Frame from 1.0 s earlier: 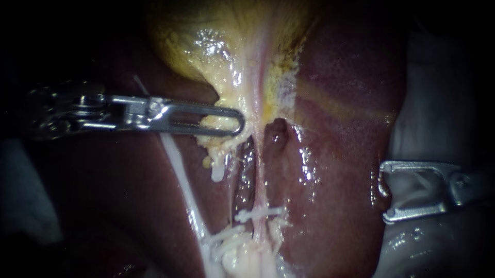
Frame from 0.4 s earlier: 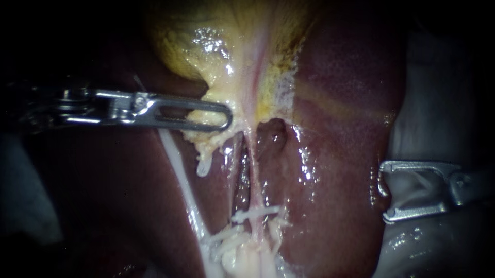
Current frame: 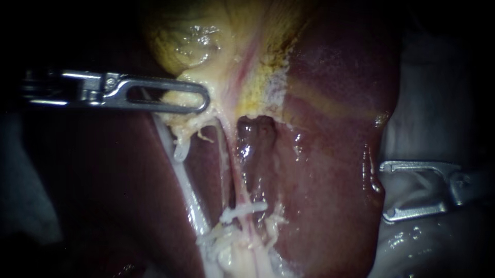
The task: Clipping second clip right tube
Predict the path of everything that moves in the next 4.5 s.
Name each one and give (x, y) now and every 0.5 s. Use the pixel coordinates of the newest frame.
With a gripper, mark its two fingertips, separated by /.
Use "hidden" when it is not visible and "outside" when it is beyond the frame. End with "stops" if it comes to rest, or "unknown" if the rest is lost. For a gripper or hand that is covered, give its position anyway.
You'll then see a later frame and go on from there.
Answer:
white surgical clip: (414, 190) (408, 186) (380, 188) (325, 190) (283, 181) (272, 183) (259, 189) (246, 200) (241, 205) (240, 205)
right gripper: (381, 166)/(384, 218) (375, 163)/(378, 214) (349, 166)/(351, 214) (298, 170)/(299, 215) (258, 164)/(253, 203) (250, 167)/(243, 203) (238, 174)/(231, 209) (222, 189)/(221, 219) (214, 203)/(215, 218) (212, 205)/(213, 217)

